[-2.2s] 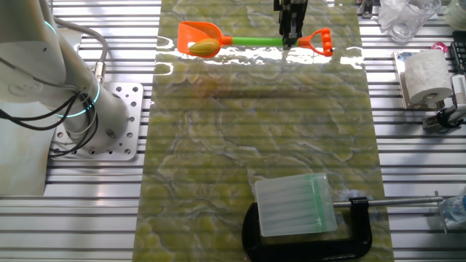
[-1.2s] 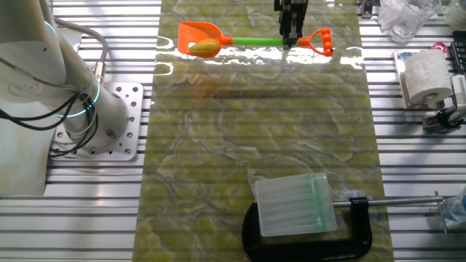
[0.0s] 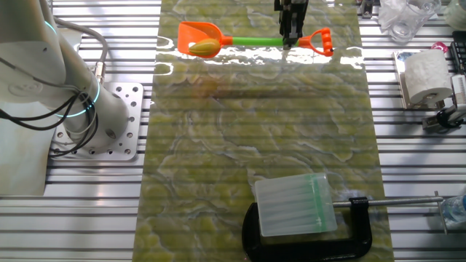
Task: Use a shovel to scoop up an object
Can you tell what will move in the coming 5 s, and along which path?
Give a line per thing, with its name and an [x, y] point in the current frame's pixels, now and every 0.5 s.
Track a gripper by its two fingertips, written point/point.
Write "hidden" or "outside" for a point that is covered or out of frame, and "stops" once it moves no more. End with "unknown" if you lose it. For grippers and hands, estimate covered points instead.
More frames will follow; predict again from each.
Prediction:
yellow toy fruit: [204, 47] [204, 47] [205, 47] [206, 47] [209, 47] [213, 47] [214, 47] [215, 47] stops

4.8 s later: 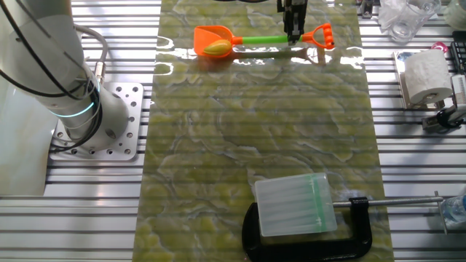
gripper: [291, 40]/[292, 44] [291, 41]/[292, 45] [291, 40]/[292, 45] [291, 40]/[292, 45] [289, 38]/[291, 49] [276, 55]/[277, 59] [268, 79]/[268, 79] [280, 89]/[280, 89] stops

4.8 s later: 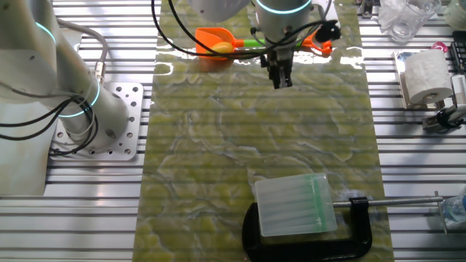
gripper: [278, 86]/[278, 86] [277, 90]/[277, 90] [276, 112]/[276, 112] [278, 121]/[278, 121] [276, 113]/[276, 113] [276, 109]/[276, 109] [275, 109]/[275, 109] [277, 110]/[277, 110] [280, 113]/[280, 113] stops

